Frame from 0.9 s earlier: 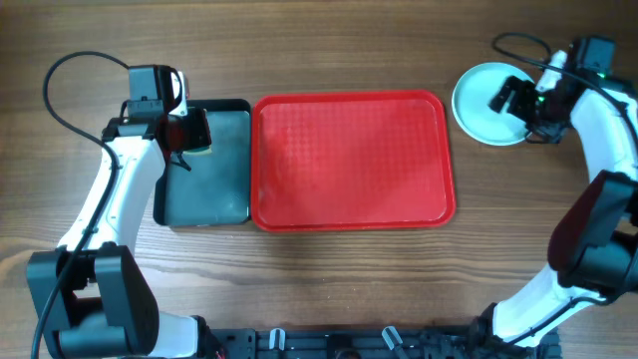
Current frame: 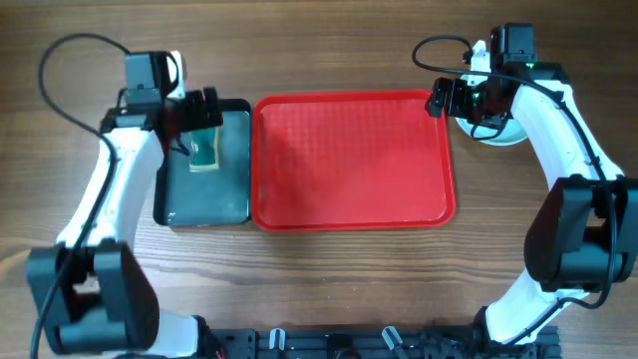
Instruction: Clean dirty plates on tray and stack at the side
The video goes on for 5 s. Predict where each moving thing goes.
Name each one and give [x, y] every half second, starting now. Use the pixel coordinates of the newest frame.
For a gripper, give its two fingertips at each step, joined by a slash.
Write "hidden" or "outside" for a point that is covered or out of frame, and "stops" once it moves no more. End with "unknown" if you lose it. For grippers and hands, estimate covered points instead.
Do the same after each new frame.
robot's left gripper: [174, 121]/[218, 114] [165, 105]/[214, 98] [165, 106]/[214, 98] [165, 106]/[214, 98] [165, 106]/[214, 98] [165, 106]/[214, 98] [165, 106]/[214, 98] [165, 106]/[214, 98] [165, 106]/[214, 98] [157, 103]/[208, 95] [95, 148]/[167, 140]
robot's right gripper: [428, 106]/[470, 115] [428, 106]/[470, 115] [430, 102]/[472, 111] [477, 61]/[537, 63] [515, 124]/[588, 120] [489, 177]/[556, 166] [456, 185]/[509, 180] stops

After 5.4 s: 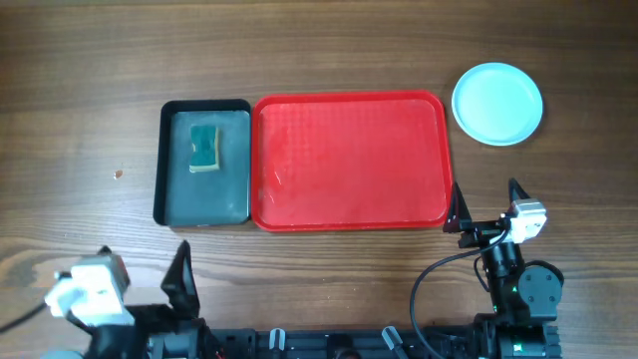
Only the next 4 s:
robot's left gripper: [111, 241]/[181, 238] [138, 217]/[200, 217] [142, 172]/[207, 182] [163, 176]/[219, 184] [176, 188]/[227, 192] stops

